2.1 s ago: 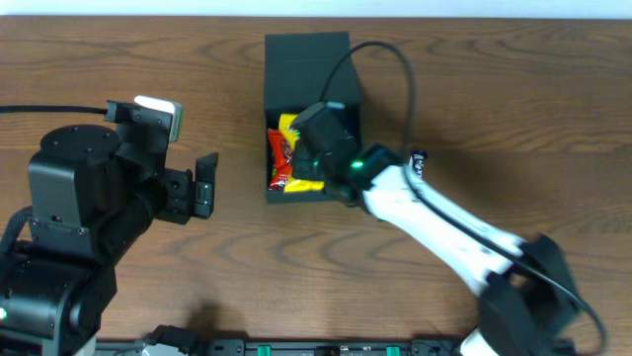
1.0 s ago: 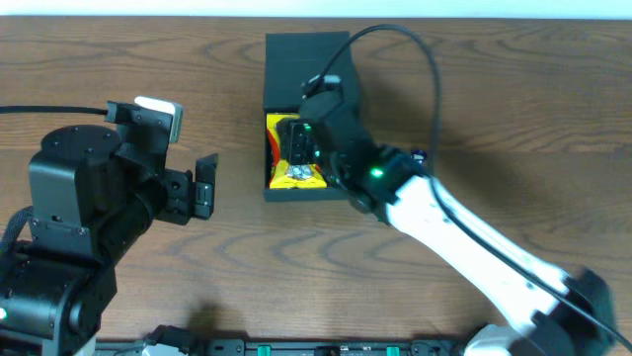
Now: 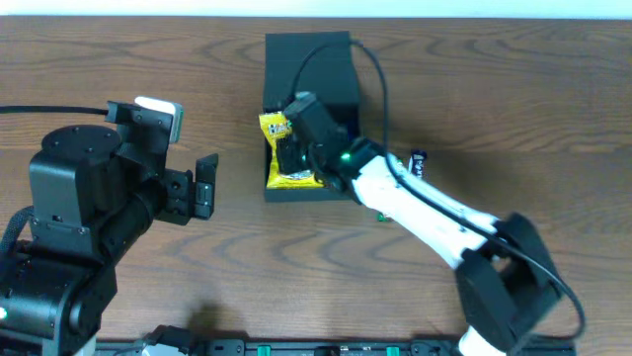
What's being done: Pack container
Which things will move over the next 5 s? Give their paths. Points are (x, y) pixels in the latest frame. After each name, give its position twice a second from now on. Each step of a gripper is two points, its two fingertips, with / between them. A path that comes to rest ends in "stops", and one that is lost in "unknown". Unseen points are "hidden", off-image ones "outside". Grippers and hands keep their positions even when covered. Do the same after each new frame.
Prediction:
dark blue chocolate bar: (415, 183) (415, 183) (415, 183) (415, 183) (415, 183) (415, 183) (414, 179) (412, 157) (409, 135) (362, 123) (330, 151)
right gripper: (281, 167)/(281, 141) (286, 161)/(284, 136) (288, 161)/(286, 135) (293, 166)/(290, 139) (313, 169)/(316, 148) (391, 172)/(420, 176) (403, 182)/(422, 185) (401, 161)/(418, 163) (400, 140)/(415, 141) (357, 122)/(368, 121) (356, 141)/(377, 142)

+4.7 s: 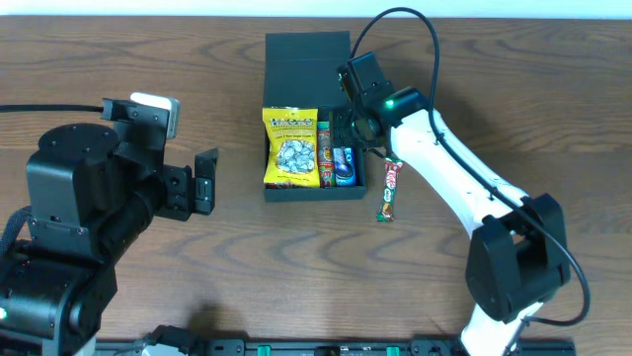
red and green snack bar: (389, 188) (389, 188) (389, 188) (395, 167) (389, 149) (344, 143) (340, 147) stops
left gripper: (216, 149)/(169, 136) (216, 149)/(169, 136) (216, 149)/(169, 136) (216, 149)/(169, 136) (216, 149)/(169, 136) (219, 143)/(172, 132) (237, 105)/(197, 100) (261, 67)/(239, 63) (242, 96)/(237, 92) (252, 93)/(248, 89) (263, 90)/(260, 85)
right gripper: (333, 139)/(345, 137) (371, 141)/(399, 145) (378, 179)/(399, 183) (386, 158)/(402, 160) (381, 139)/(394, 140) (338, 131)/(352, 129) (344, 112)/(370, 109) (410, 94)/(429, 93) (390, 96)/(394, 92) (374, 95)/(378, 90) (358, 94)/(361, 88)

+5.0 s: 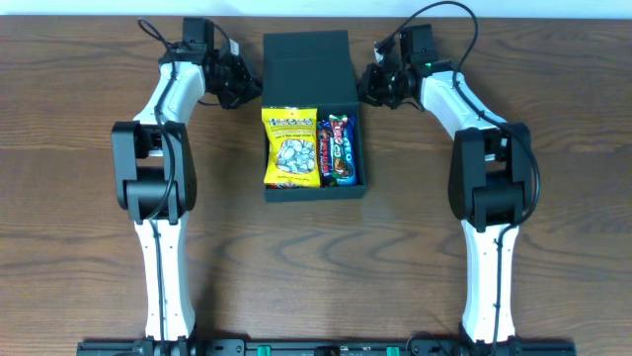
dark green box with hinged lid: (313, 116) (313, 128) (314, 139) (314, 151) stops
left gripper: (263, 90)/(260, 85) (258, 77)/(255, 72) (253, 65)/(251, 59) (248, 52)/(246, 46) (246, 125)/(240, 117) (243, 197)/(234, 189) (256, 235)/(228, 222) (256, 251)/(209, 237) (201, 221)/(149, 223) (191, 225)/(141, 241) (189, 225)/(140, 241)
right gripper: (358, 94)/(361, 88) (371, 85)/(374, 79) (384, 75)/(386, 70) (397, 66)/(398, 60) (403, 143)/(408, 138) (410, 219)/(419, 215) (397, 252)/(426, 242) (383, 270)/(431, 253) stops

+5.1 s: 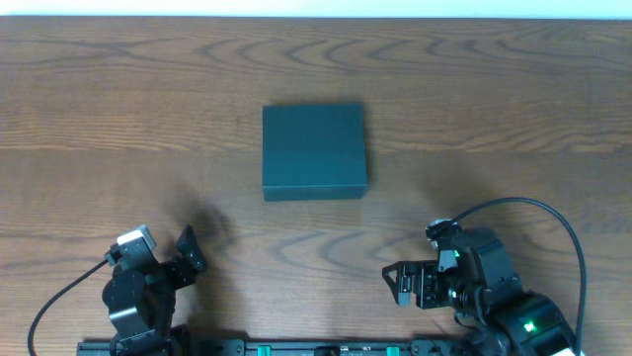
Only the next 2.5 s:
right gripper: (383, 270)/(431, 253) (389, 272)/(437, 251) (401, 235)/(451, 229) (404, 234)/(457, 222) stops

